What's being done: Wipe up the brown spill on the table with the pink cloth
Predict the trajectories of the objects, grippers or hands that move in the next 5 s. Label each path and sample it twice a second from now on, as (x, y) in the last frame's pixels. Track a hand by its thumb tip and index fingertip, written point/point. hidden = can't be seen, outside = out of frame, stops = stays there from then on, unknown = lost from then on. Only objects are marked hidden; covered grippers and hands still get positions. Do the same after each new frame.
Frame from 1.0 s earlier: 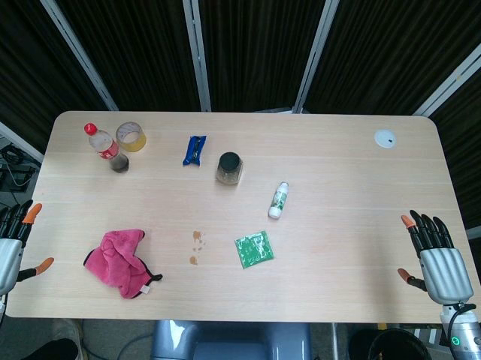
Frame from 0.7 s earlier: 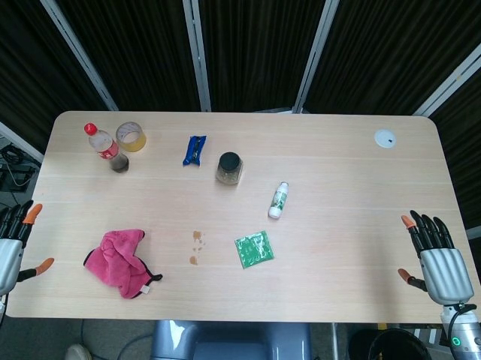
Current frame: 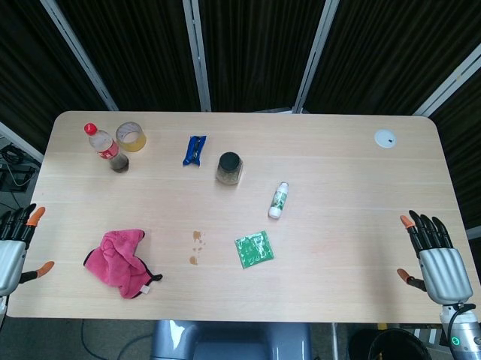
pink cloth: (120, 262) (120, 262) (120, 262) (120, 262) (127, 259) (144, 244) (176, 234) (200, 249) (196, 252) (178, 233) (161, 226)
left robot hand: (53, 263)/(44, 208) (73, 265)/(80, 217) (97, 273)/(111, 230) (107, 272)/(117, 237) (115, 265)/(126, 234) (133, 246)/(139, 223) (168, 238)/(173, 217) (196, 256)/(202, 236) (190, 260)/(196, 241) (159, 236)/(163, 215) (148, 228)/(150, 208)

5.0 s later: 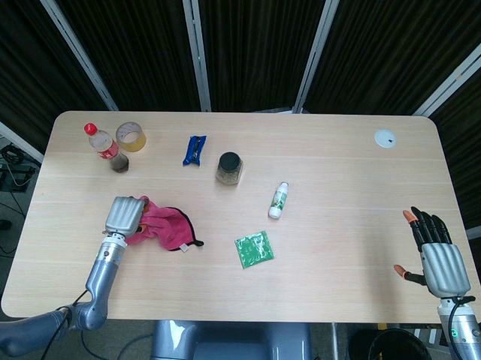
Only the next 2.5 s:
pink cloth: (159, 226) (189, 232) (213, 244) (182, 229) (129, 203) (122, 207)
left robot hand: (145, 227)/(147, 207) (183, 241)/(186, 220) (204, 250)/(209, 231) (165, 229)/(167, 210) (116, 207)/(114, 186) (110, 206)/(110, 175)

